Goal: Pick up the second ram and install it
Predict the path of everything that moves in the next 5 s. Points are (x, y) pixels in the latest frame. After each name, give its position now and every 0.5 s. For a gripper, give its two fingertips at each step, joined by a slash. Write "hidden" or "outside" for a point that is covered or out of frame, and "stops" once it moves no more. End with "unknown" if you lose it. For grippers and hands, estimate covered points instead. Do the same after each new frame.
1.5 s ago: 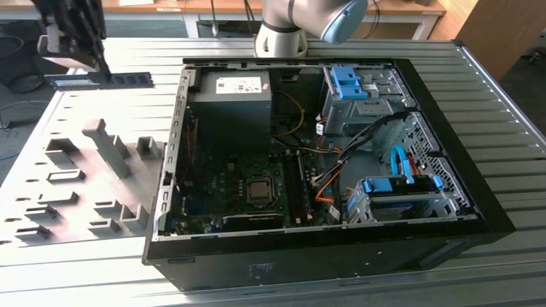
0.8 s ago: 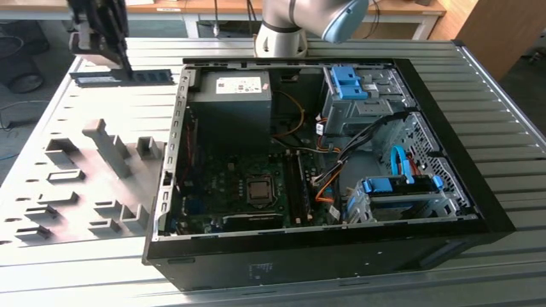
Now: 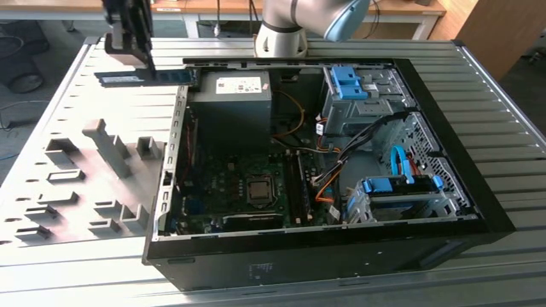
blue RAM stick: (146, 78) (162, 77) (177, 77) (193, 77) (208, 77) (224, 77) (239, 78) (252, 78) (264, 78) (275, 78) (287, 78)
gripper: (149, 81)/(148, 83) (164, 81)/(164, 83) (181, 80)/(180, 82) (197, 80)/(196, 82) (212, 79)/(212, 81) (228, 79)/(228, 80) (242, 78)/(242, 80) (254, 78)/(254, 80) (266, 77)/(266, 79) (277, 77)/(277, 79) (289, 77)/(289, 79)

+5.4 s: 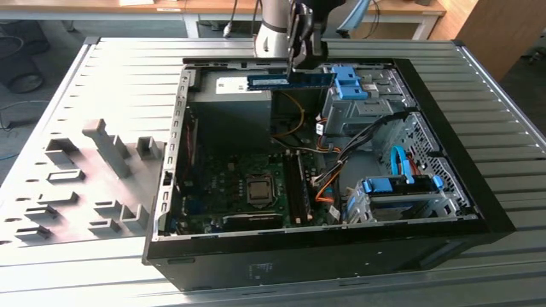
blue RAM stick: (292, 81) (293, 91) (293, 105) (294, 119) (295, 132) (296, 140) (297, 145) (298, 148) (299, 152) stops
gripper: (294, 80)/(294, 81) (296, 90)/(296, 91) (298, 103)/(298, 105) (300, 118)/(300, 120) (301, 132)/(302, 134) (302, 140)/(302, 142) (302, 145)/(302, 147) (303, 148)/(304, 151) (304, 152)/(304, 154) stops

